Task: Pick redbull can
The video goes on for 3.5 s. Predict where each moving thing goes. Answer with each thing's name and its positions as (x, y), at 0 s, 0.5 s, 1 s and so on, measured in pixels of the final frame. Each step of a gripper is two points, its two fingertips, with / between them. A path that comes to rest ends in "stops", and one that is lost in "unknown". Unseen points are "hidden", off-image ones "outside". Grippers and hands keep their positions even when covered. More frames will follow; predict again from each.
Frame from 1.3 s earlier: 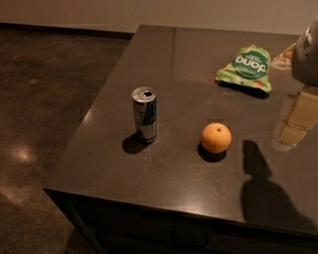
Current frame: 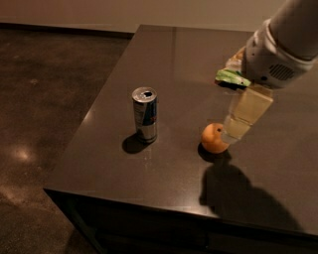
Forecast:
blue and silver Red Bull can: (145, 115) (145, 115) (145, 115) (145, 115) (145, 115) (145, 116) (141, 113) (141, 100)
robot gripper: (227, 139)/(227, 66) (190, 141)/(198, 72) (164, 139)/(177, 74) (148, 135)/(164, 77) (142, 132)/(155, 84) (138, 124)/(146, 95) (135, 114)/(140, 97) (134, 100)/(140, 83)

